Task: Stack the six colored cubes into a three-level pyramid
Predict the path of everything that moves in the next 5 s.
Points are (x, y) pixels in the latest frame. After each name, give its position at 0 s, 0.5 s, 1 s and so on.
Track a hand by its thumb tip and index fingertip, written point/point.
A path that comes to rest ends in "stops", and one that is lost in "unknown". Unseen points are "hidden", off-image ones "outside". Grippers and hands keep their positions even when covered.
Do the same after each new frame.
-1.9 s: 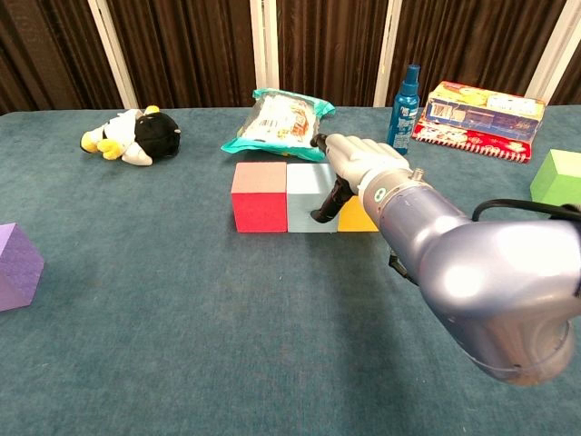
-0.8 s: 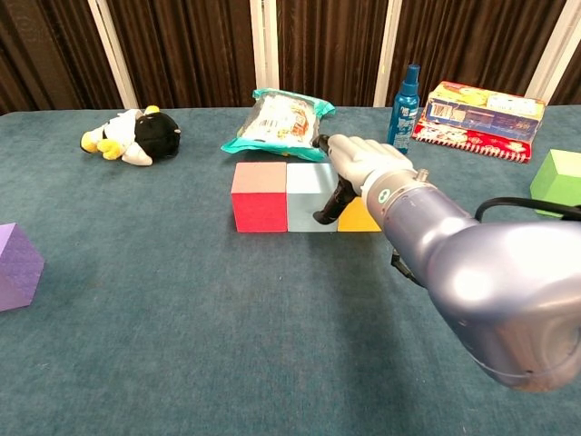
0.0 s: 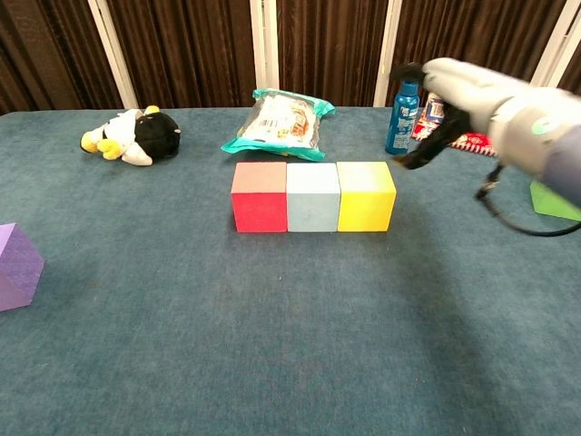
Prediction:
pink cube: hidden hidden hidden hidden hidden hidden (577, 220) (527, 118) (424, 129) (357, 127) (332, 139)
right robot hand: (397, 160)/(393, 74) (527, 160)/(511, 74) (559, 175)/(561, 96) outside outside outside outside (554, 144)/(529, 73) (440, 147)/(426, 88) (365, 143)/(363, 92) (338, 154)/(338, 103)

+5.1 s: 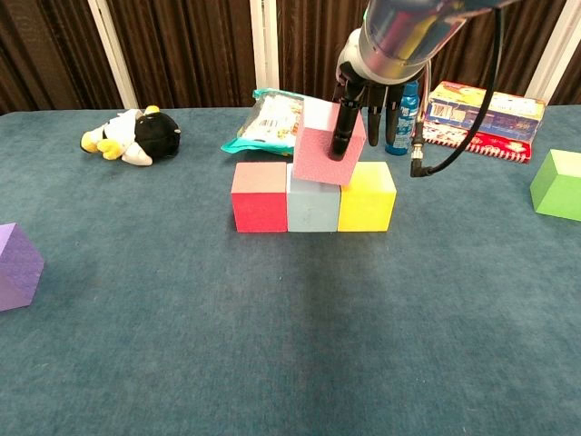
pink cube: (329, 142) (332, 141) (344, 148) (348, 149) (351, 150) stops
right robot hand: (335, 157)/(335, 106) (341, 157)/(335, 108) (353, 164)/(345, 115) (358, 164)/(348, 116) (361, 165)/(351, 118) (361, 168)/(351, 120) (360, 169)/(349, 120) (360, 170)/(347, 118) (361, 172)/(345, 117) (353, 171)/(336, 113) (350, 159)/(333, 96)

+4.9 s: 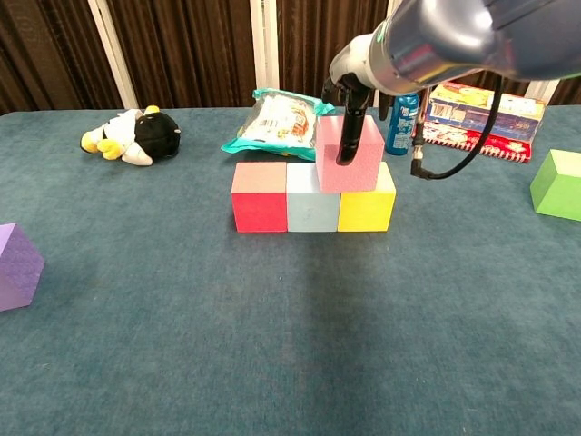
purple cube: (14, 267) (14, 267) (14, 267) (14, 267) (14, 267) (14, 267) (14, 266) (24, 231) (96, 166) (187, 129) (244, 134)
left robot hand: outside outside outside outside outside outside outside (0, 221)/(4, 177) (70, 172)/(76, 130) (168, 134)/(174, 93) (231, 136)/(233, 97)
right robot hand: (342, 163)/(326, 101) (401, 134)/(380, 63) (552, 133)/(541, 46) outside outside outside outside outside outside outside outside

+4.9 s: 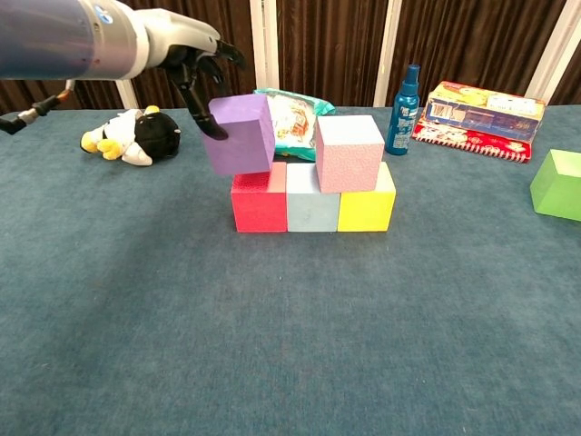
purple cube: (238, 134) (260, 134) (274, 143) (274, 146) (281, 151) (281, 151) (282, 152) stops
left robot hand: (224, 136)/(227, 96) (250, 135)/(248, 97) (264, 144)/(261, 107) (265, 147)/(261, 111) (272, 153)/(270, 115) (272, 153)/(270, 116) (275, 154)/(271, 118) stops

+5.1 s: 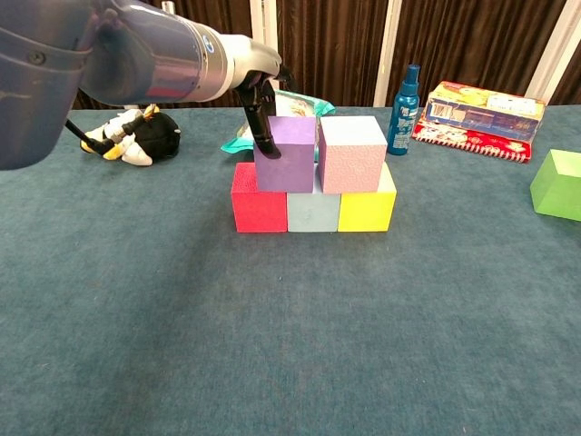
left robot hand: (278, 156)/(272, 119) (278, 159)/(274, 117) (265, 164)/(269, 107) (223, 155)/(235, 98) (205, 173)/(219, 123) (216, 155)/(230, 98) (171, 109)/(187, 38) (144, 82)/(162, 2) outside outside outside
right robot hand: outside outside outside outside outside outside outside (547, 215)/(528, 134) (517, 217)/(501, 135) (451, 226)/(437, 147) (413, 228)/(405, 151)

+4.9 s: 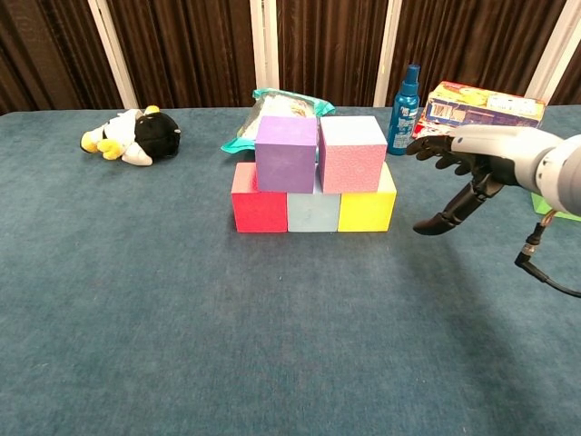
right robot hand: (416, 227)/(408, 151) (400, 230)/(392, 153) (393, 225)/(387, 148) (385, 224)/(380, 143) (383, 229)/(377, 148) (383, 230)/(376, 151) (407, 215)/(399, 136) (475, 189)/(466, 114) (552, 179)/(543, 116) (570, 189)/(564, 135) (568, 188)/(564, 143)

